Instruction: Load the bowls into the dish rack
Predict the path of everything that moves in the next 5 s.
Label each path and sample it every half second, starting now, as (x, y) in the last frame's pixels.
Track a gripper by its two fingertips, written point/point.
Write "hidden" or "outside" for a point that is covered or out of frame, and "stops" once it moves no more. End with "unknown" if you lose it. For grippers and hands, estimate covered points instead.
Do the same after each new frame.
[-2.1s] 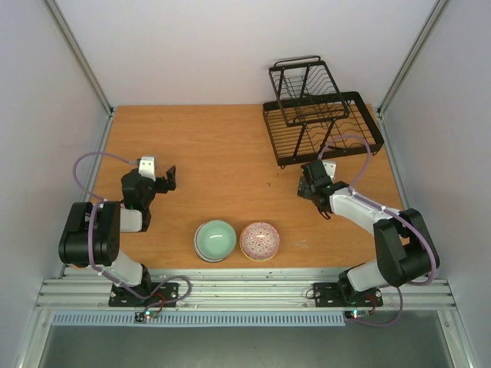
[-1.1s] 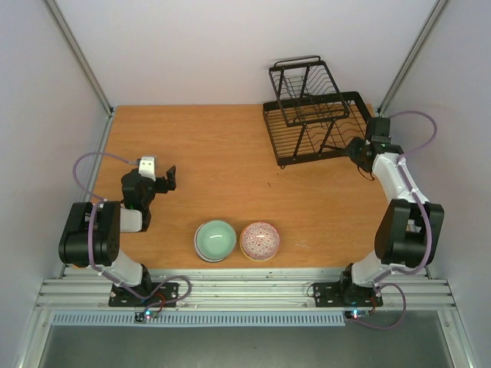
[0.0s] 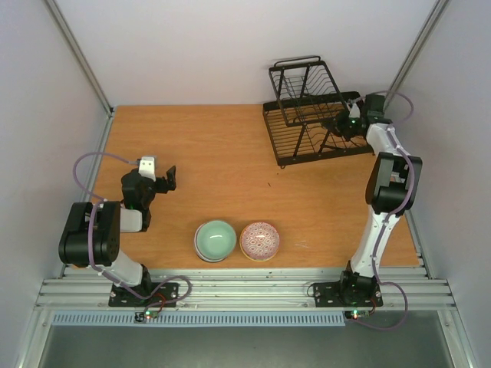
black wire dish rack: (321, 113) (317, 117) (298, 128) (283, 137) (264, 143) (243, 147) (235, 148) (243, 146) (252, 144) (237, 150) (233, 155)
robot's right gripper: (322, 118)/(322, 118) (297, 131)/(297, 131) (275, 151)/(275, 151) (254, 164)/(254, 164) (229, 172)/(229, 172) (209, 176)/(210, 176) (202, 181)/(205, 179) (225, 178)/(235, 174) (233, 174)/(242, 171) (210, 181)/(215, 179) (204, 190)/(211, 186)

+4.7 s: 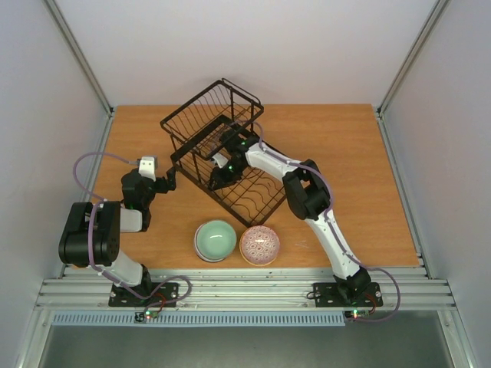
pink floral patterned bowl: (260, 245) (262, 249) (262, 250) (262, 250) (262, 250) (262, 250) (262, 247) (261, 241) (260, 235) (261, 226) (254, 212)
robot's left gripper: (151, 164)/(176, 167) (151, 164)/(176, 167) (151, 164)/(176, 167) (151, 164)/(176, 167) (151, 164)/(176, 167) (151, 164)/(176, 167) (151, 164)/(176, 167) (153, 164)/(175, 167) (158, 147)/(172, 152) (175, 187)/(181, 196) (200, 196)/(206, 211)
robot's right gripper: (205, 187)/(209, 185) (207, 190)/(214, 187) (214, 184)/(220, 183) (248, 157)/(256, 157) (265, 195)/(276, 193) (267, 231)/(277, 228) (269, 241)/(277, 238) (270, 241)/(270, 241) (269, 225)/(270, 225) (272, 215)/(272, 215) (263, 200)/(264, 199)

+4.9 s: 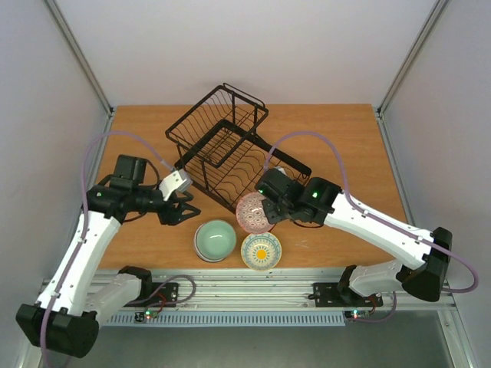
pink floral patterned bowl: (255, 213) (245, 205) (242, 204) (243, 205) (251, 204) (258, 196) (262, 188) (274, 180) (282, 177) stops
robot's left gripper: (195, 197)/(200, 212) (219, 196)/(226, 210) (235, 192)/(239, 199) (240, 195)/(241, 195) (253, 194)/(253, 195) (257, 187)/(257, 187) (257, 182)/(257, 183) (258, 175)/(264, 188) (239, 158)/(254, 181) (234, 153)/(250, 176) (234, 153)/(250, 176)
robot's right gripper: (266, 202)/(266, 201) (255, 193)/(255, 192) (249, 192)/(250, 191) (244, 194)/(269, 182) (247, 202)/(273, 194) (255, 198)/(274, 195) (252, 193)/(266, 190) (258, 192)/(276, 187) (269, 171)/(289, 164) (269, 167)/(286, 156) (269, 176)/(283, 164)

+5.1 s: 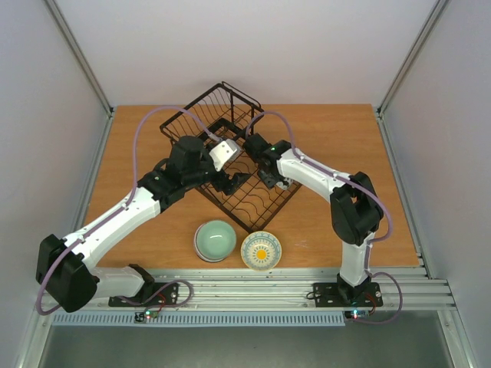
yellow and blue patterned bowl: (261, 251) (261, 251) (261, 251) (261, 251) (261, 251) (261, 251) (261, 251) (261, 250) (263, 246) (269, 231) (272, 211)
robot's left gripper: (234, 153)/(250, 176) (234, 152)/(250, 176) (233, 152)/(250, 175) (233, 152)/(249, 175) (235, 152)/(251, 175) (236, 149)/(252, 172) (237, 148)/(253, 171) (237, 148)/(253, 171) (238, 148)/(253, 171) (246, 157)/(259, 181) (250, 186)/(258, 208)
robot's right gripper: (268, 175)/(282, 163) (266, 175)/(280, 163) (270, 180)/(291, 165) (277, 171)/(302, 160) (266, 206)/(274, 203) (262, 236)/(269, 233) (268, 241)/(274, 239) (270, 243)/(271, 242) (271, 238)/(272, 237) (279, 221)/(279, 221) (285, 200)/(285, 200)

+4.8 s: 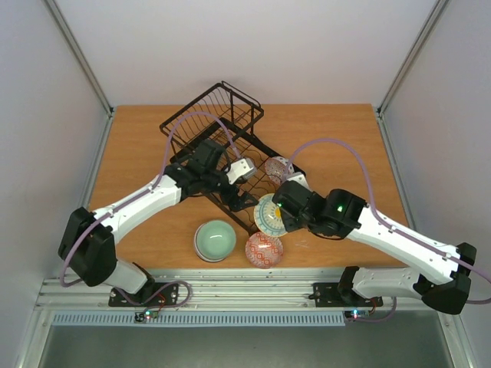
yellow and blue patterned bowl: (272, 215) (270, 205) (263, 199) (264, 211) (265, 217) (264, 215) (275, 218) (275, 191) (272, 186) (276, 188) (272, 186)
robot's left gripper: (250, 182)/(258, 204) (254, 189)/(260, 210) (258, 195)/(259, 195) (263, 205)/(263, 206) (264, 211)/(264, 212) (262, 211)/(262, 212) (260, 195)/(263, 212) (241, 168)/(254, 193) (227, 162)/(242, 186) (226, 156)/(241, 182) (203, 136)/(227, 158)
robot's right gripper: (284, 206)/(284, 206) (281, 195)/(281, 194) (271, 192)/(271, 192) (267, 199)/(292, 188) (263, 211)/(283, 203) (258, 217)/(271, 212) (262, 218)/(279, 212) (257, 183)/(275, 173) (258, 183)/(273, 171) (264, 183)/(280, 171) (256, 183)/(271, 171)

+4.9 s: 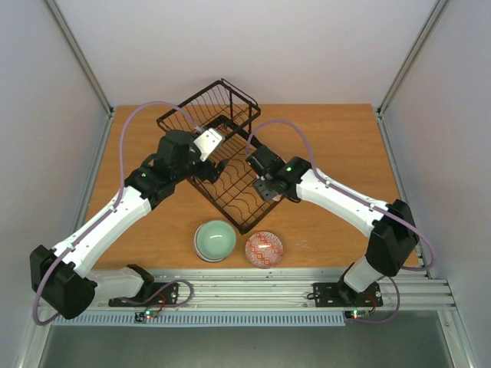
yellow and blue patterned bowl: (272, 186) (268, 184) (267, 182) (267, 181) (268, 177) stops
red diamond patterned bowl: (264, 250) (264, 250) (264, 250) (264, 250) (264, 250) (264, 250) (264, 250) (264, 250) (267, 239) (270, 223) (267, 212)
robot's left gripper: (206, 138)/(229, 160) (199, 134)/(224, 155) (199, 133)/(224, 154) (199, 133)/(224, 154) (201, 134)/(225, 155) (223, 144)/(241, 168) (235, 162)/(249, 186) (237, 165)/(250, 189) (241, 170)/(253, 195) (252, 191)/(258, 218) (255, 198)/(260, 221)
robot's right gripper: (257, 184)/(273, 171) (252, 184)/(266, 172) (251, 182)/(264, 170) (255, 184)/(276, 166) (266, 176)/(289, 161) (270, 197)/(285, 191) (268, 239)/(278, 235) (269, 245)/(275, 243) (275, 238)/(275, 238) (283, 211)/(283, 211) (279, 199)/(279, 199)

